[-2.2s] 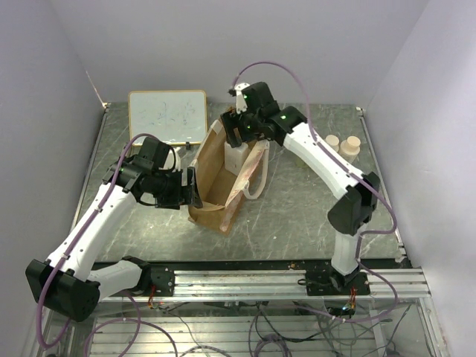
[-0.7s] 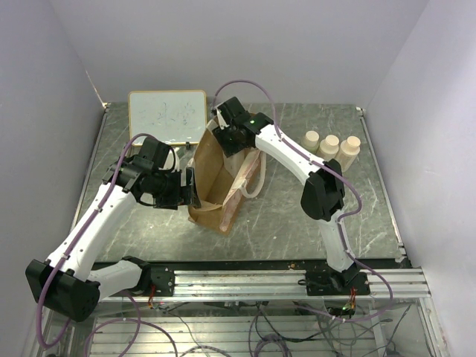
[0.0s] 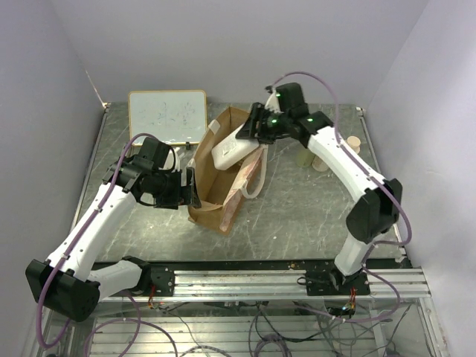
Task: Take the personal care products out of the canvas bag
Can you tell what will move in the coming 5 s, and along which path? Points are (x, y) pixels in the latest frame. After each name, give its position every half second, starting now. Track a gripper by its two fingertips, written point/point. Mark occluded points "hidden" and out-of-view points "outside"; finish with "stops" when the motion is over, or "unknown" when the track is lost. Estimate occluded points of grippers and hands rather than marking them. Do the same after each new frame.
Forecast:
white bottle with dark cap: (235, 147) (293, 118) (320, 157) (318, 168) (312, 167) stops
robot's right gripper: (238, 136)/(247, 139) (309, 100)/(315, 108) (323, 149)/(335, 153) (315, 161)/(328, 162) (309, 159)/(321, 160) (303, 152)/(324, 154) (304, 144)/(328, 146) (238, 126)/(260, 118) (234, 141)/(251, 129) (236, 147)/(255, 131) (233, 147)/(249, 134)

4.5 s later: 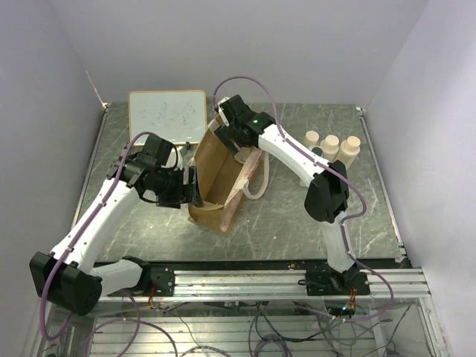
clear bottle of amber liquid: (243, 151) (242, 151) (241, 152) (238, 154) (235, 155) (255, 143) (310, 146) (344, 184) (342, 170) (333, 171) (327, 170)
robot's left gripper: (181, 206)/(202, 204) (179, 204)/(201, 202) (179, 204)/(201, 202) (178, 203)/(200, 201) (178, 204)/(200, 202) (179, 204)/(201, 202) (180, 204)/(202, 203) (181, 202)/(202, 201) (180, 200)/(202, 199) (178, 198)/(200, 197) (177, 196)/(199, 194)
robot's right gripper: (236, 147)/(255, 131) (233, 147)/(249, 134) (232, 147)/(247, 135) (230, 146)/(241, 139) (228, 145)/(241, 141) (261, 119)/(271, 125) (318, 127)/(329, 134) (343, 171)/(359, 175) (340, 153)/(355, 156) (328, 158)/(341, 161) (325, 156)/(341, 159)

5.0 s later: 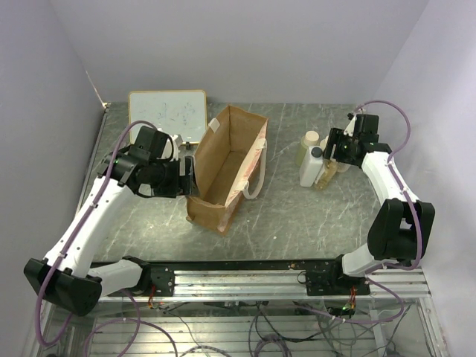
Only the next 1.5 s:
robot's left gripper: (176, 195)/(199, 194) (169, 179)/(194, 177) (149, 134)/(178, 131) (122, 123)/(154, 117)
robot's right gripper: (324, 155)/(341, 159) (330, 135)/(355, 142) (341, 115)/(373, 117) (358, 115)/(393, 123)

